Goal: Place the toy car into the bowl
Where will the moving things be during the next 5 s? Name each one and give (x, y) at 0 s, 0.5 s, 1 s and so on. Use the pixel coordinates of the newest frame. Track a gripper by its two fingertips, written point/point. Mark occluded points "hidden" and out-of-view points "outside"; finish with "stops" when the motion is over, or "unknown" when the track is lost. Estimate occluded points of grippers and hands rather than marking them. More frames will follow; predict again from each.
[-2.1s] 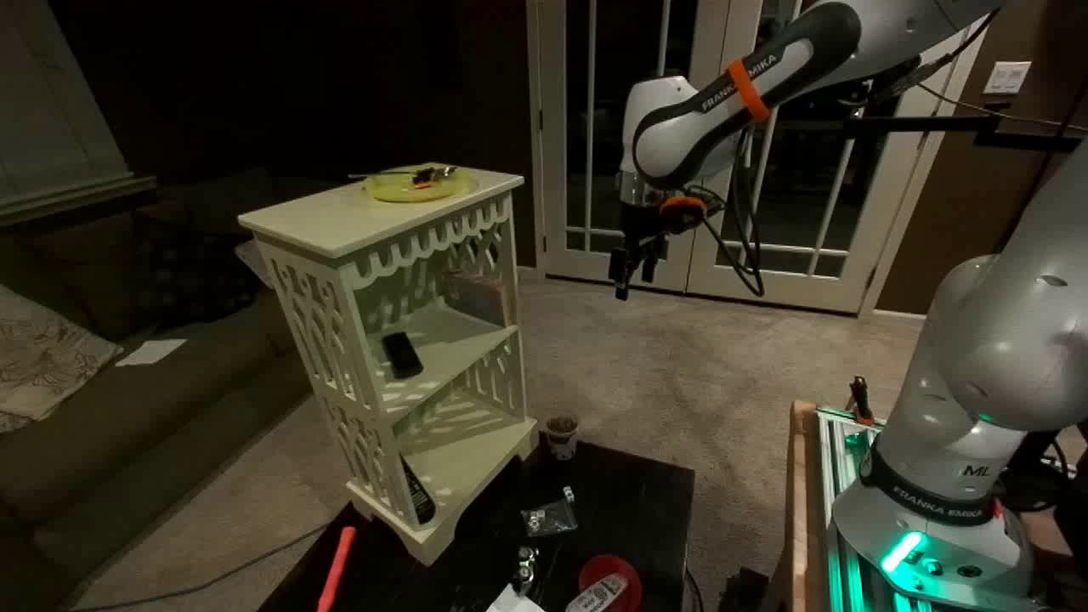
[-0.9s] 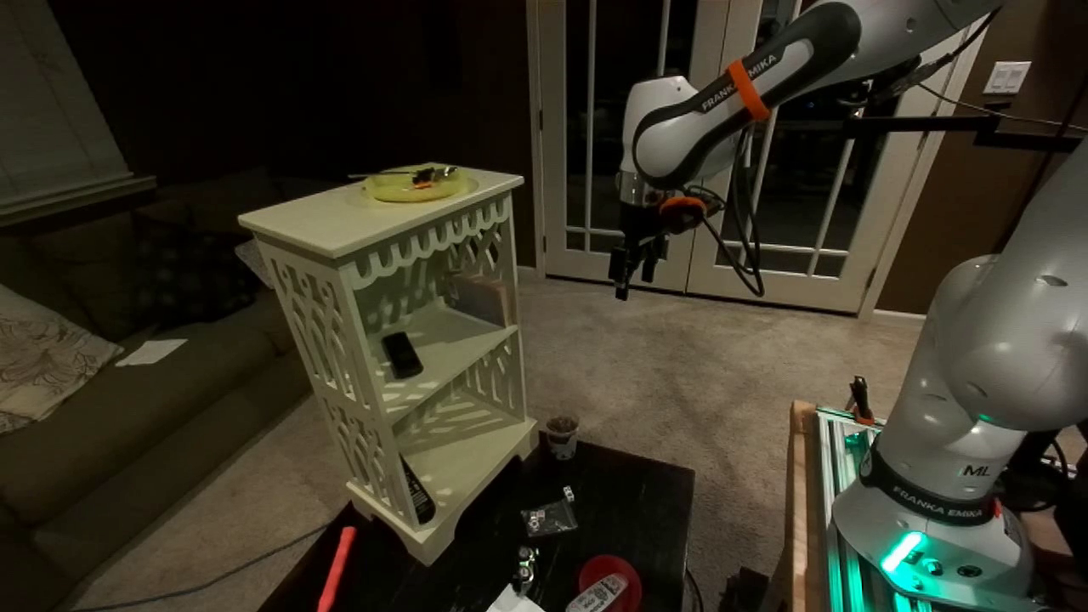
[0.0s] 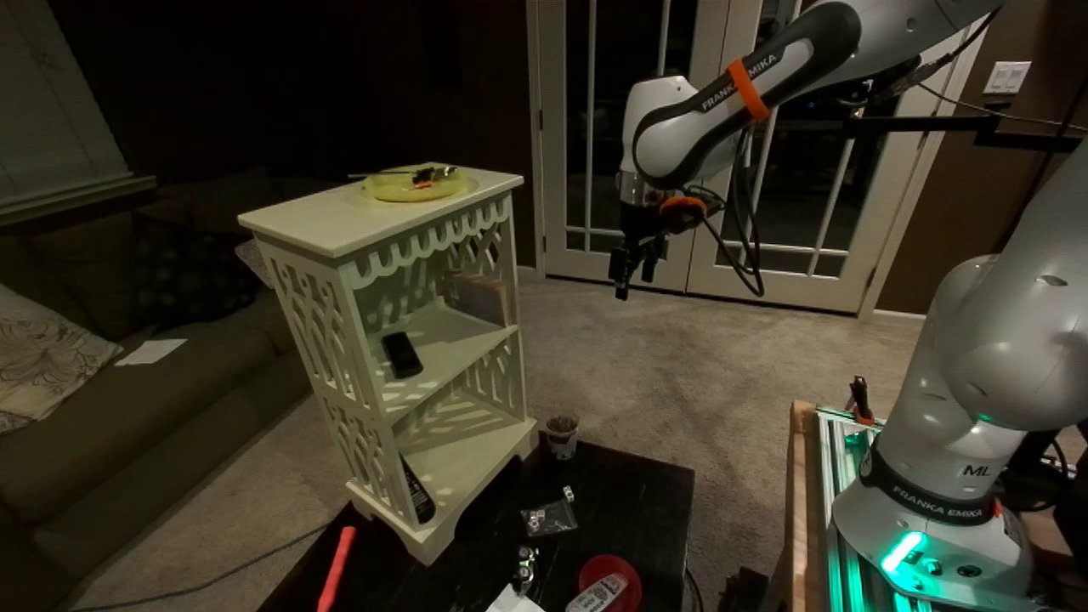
gripper: (647, 280)/(623, 297) (647, 280)/(623, 297) (647, 280)/(623, 297) (635, 291)/(610, 308) (595, 335)/(562, 352) (595, 338)/(561, 355) (598, 437)/(558, 459) (614, 508)/(572, 531) (605, 507)/(561, 526) (597, 539)/(552, 550) (559, 575)/(514, 581)

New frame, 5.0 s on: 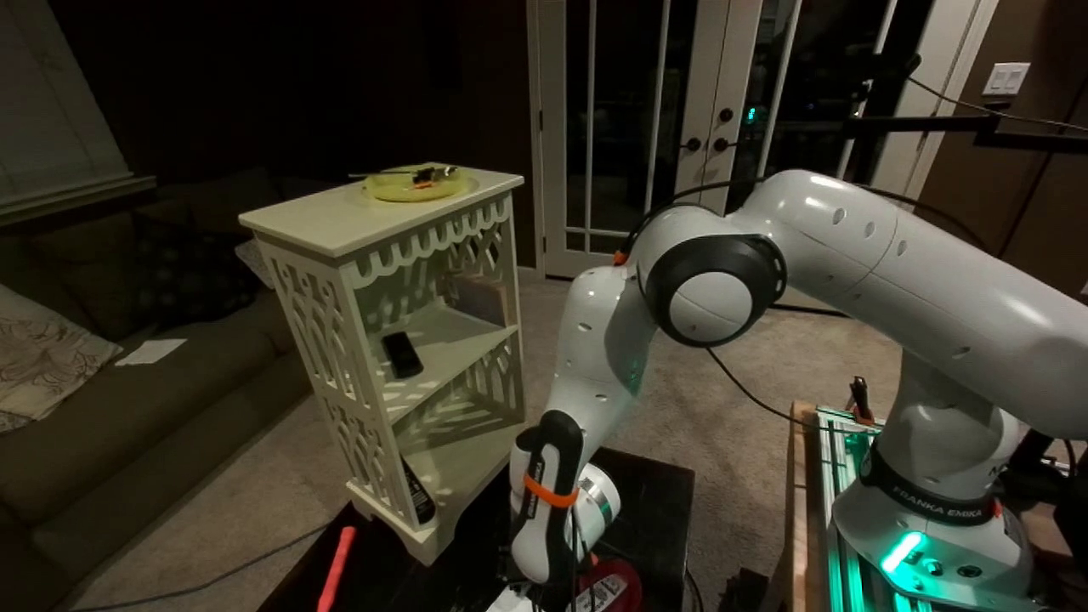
small silver toy car: hidden hidden hidden hidden hidden hidden hidden (601, 549) (612, 557) (610, 566) (610, 590)
gripper: (559, 575)/(514, 581) (557, 567)/(513, 572) (548, 565)/(505, 570) (549, 561)/(509, 565) (542, 569)/(519, 571) (535, 570)/(511, 570) (584, 541)/(559, 544) (629, 546)/(603, 553) (632, 551)/(606, 556) (632, 554)/(608, 556) (639, 575)/(614, 578)

